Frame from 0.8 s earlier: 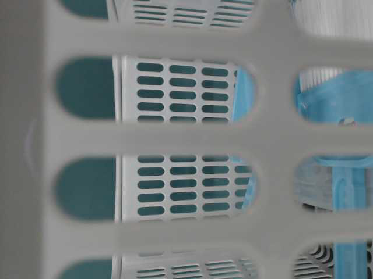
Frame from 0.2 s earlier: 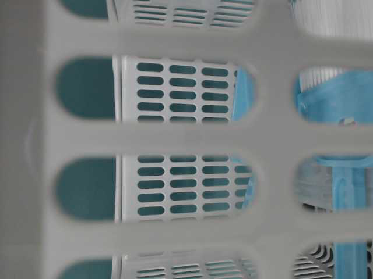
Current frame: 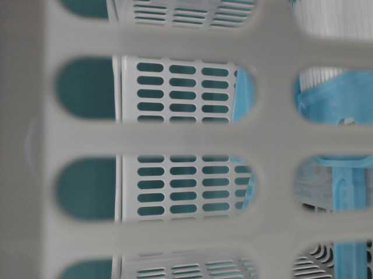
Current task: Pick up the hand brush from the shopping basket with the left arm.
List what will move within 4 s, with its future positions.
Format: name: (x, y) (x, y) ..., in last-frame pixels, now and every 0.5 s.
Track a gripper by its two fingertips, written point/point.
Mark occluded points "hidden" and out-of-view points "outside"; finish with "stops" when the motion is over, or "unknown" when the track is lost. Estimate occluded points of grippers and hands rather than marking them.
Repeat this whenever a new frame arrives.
blue hand brush: (344, 125) (344, 125) (344, 125) (344, 125) (344, 125) (345, 125) (290, 124) (182, 119) hidden
black robot gripper: outside outside outside outside (371, 253)/(361, 265) (371, 258)/(345, 258) (311, 262)/(280, 262) (197, 264)/(164, 264) outside

